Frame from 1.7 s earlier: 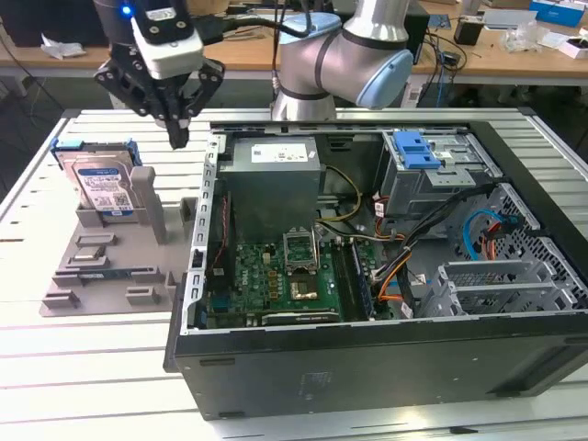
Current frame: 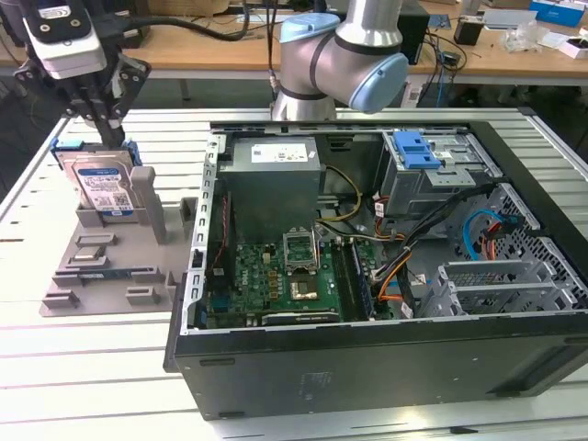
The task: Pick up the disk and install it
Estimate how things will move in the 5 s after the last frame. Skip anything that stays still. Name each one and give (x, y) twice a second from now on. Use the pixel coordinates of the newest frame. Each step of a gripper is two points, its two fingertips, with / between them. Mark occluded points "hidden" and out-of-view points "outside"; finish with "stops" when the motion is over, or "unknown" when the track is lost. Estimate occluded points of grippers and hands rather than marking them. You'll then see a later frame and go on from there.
black two-finger gripper: (111, 147)/(119, 146) (93, 147)/(100, 146) (75, 148)/(83, 146) (65, 147)/(72, 145) (57, 145)/(65, 143) (50, 144)/(57, 141) (40, 142)/(48, 139) stops

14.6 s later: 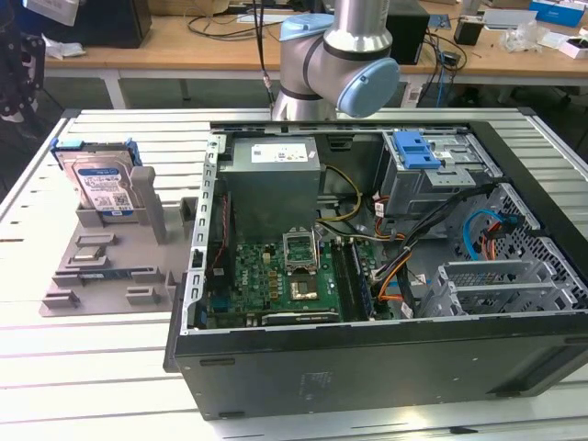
black two-finger gripper: (34, 136)/(35, 141) (35, 134)/(33, 143) (36, 132)/(31, 144) (37, 129)/(29, 146) (38, 127)/(27, 148) (41, 125)/(28, 148) (44, 124)/(31, 147) (47, 122)/(34, 145) (51, 122)/(38, 145) (58, 125)/(45, 148) (65, 127)/(52, 150)

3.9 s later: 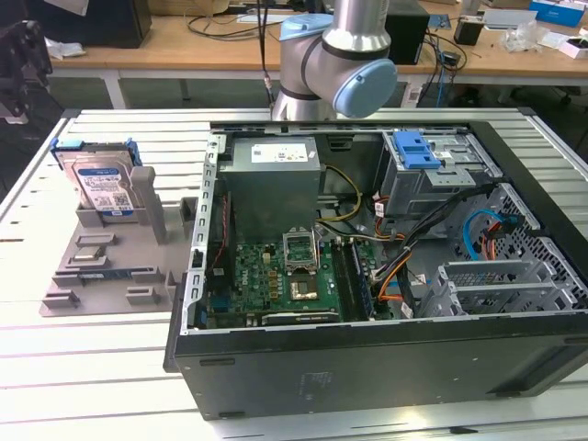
black two-finger gripper: (50, 121)/(37, 144) (57, 124)/(44, 147) (63, 127)/(51, 150) (70, 129)/(58, 152) (77, 132)/(65, 155) (82, 136)/(71, 159) (85, 143)/(75, 166) (89, 151)/(79, 174) (91, 155)/(82, 178) (93, 158)/(84, 180) (92, 161)/(85, 179)

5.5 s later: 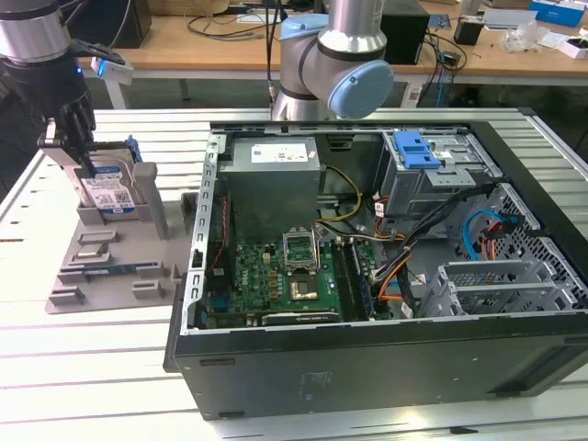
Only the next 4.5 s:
hard disk in blue caddy: (104, 178) (104, 178) (104, 178) (103, 175) (102, 171) (101, 168) (99, 164) (98, 159) (96, 154) (94, 149)
black two-finger gripper: (91, 166)/(86, 177) (91, 166)/(86, 177) (91, 166)/(86, 177) (89, 162)/(84, 173) (87, 158)/(82, 169) (86, 154)/(80, 165) (84, 150)/(78, 161) (82, 144)/(76, 155) (79, 137)/(73, 149) (76, 131)/(71, 142)

